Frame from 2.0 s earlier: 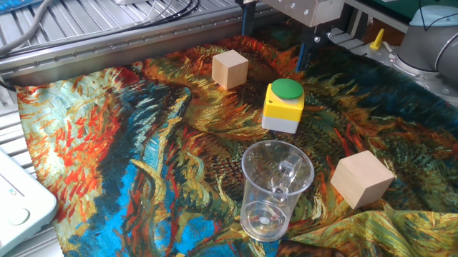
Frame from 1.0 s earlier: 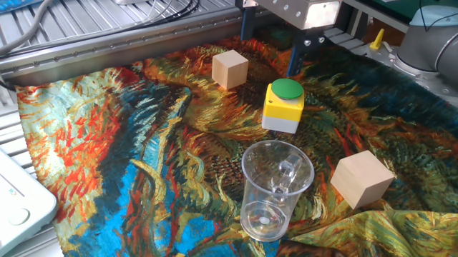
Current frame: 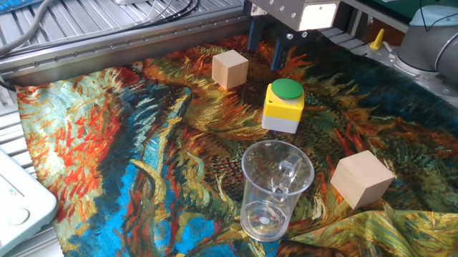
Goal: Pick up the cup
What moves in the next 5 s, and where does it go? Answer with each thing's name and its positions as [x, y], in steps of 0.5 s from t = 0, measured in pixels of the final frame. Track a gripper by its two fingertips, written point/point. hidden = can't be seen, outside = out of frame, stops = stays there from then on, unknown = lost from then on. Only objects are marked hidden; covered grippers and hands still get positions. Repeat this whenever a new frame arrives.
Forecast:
robot gripper: [252, 50]/[276, 70] [259, 58]/[268, 63] [261, 59]/[266, 62] [261, 59]/[265, 62] [260, 58]/[265, 61] [260, 56]/[265, 59] [263, 56]/[268, 59] [269, 57]/[274, 60] [271, 59]/[277, 61] [276, 60]/[282, 63] [283, 61]/[288, 64]

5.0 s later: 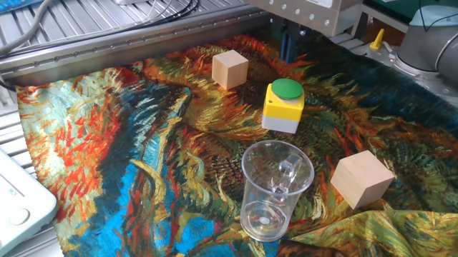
robot gripper: [283, 61]/[288, 64] [288, 63]/[294, 65] [278, 58]/[284, 61] [268, 58]/[274, 61] [255, 61]/[260, 64] [248, 80]/[255, 83] [238, 111]/[244, 114] [240, 146]/[246, 150] [259, 158]/[266, 161] [269, 159]/[277, 163] [270, 161]/[279, 165]

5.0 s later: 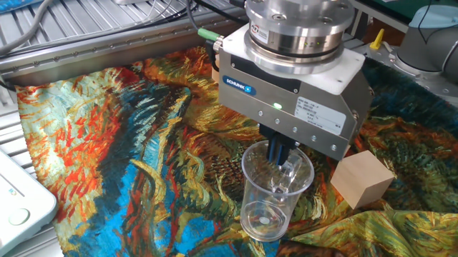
robot gripper: [270, 161]/[279, 165] [270, 162]/[278, 166] [269, 161]/[278, 164] [268, 160]/[278, 164] [265, 158]/[282, 167] [262, 157]/[288, 169] [259, 155]/[293, 171] [258, 154]/[295, 171] [253, 152]/[303, 174] [252, 151]/[305, 174] [246, 150]/[312, 178]

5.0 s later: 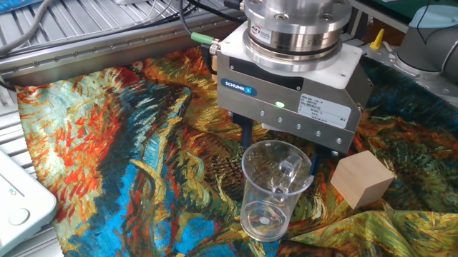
robot gripper: [246, 150]/[312, 178] [244, 151]/[314, 181] [241, 155]/[311, 186] [230, 151]/[316, 187] [233, 154]/[319, 188] [234, 155]/[321, 190] [234, 157]/[318, 193] [235, 160]/[316, 195] [239, 163]/[312, 195] stops

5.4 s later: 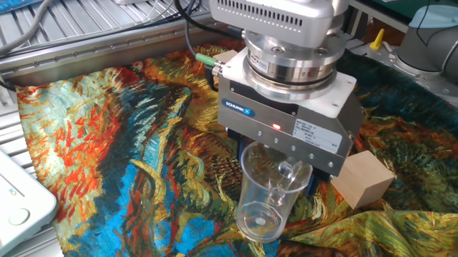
clear plastic cup with handle: [271, 189] [267, 184] [256, 172] [242, 153] [235, 133] [235, 119] [240, 106] [243, 101] stops
robot gripper: [241, 161]/[308, 195] [237, 155]/[305, 190] [226, 142]/[294, 174] [214, 122]/[278, 152] [209, 101]/[269, 129] [209, 87]/[269, 114] [216, 74]/[276, 101] [219, 68]/[277, 96] [220, 67]/[277, 95] stops

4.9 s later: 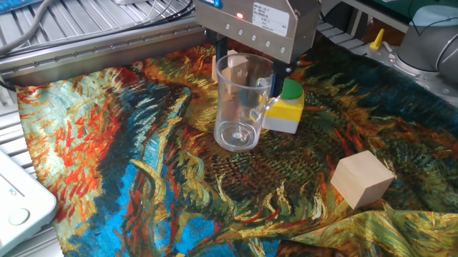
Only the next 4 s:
clear plastic cup with handle: [244, 101] [246, 102] [248, 102] [247, 102] [245, 103] [239, 104] [233, 104] stops
robot gripper: [222, 68]/[276, 97] [227, 68]/[276, 99] [231, 68]/[276, 102] [233, 68]/[272, 102] [231, 70]/[268, 103] [225, 70]/[263, 104] [220, 71]/[259, 105] stops

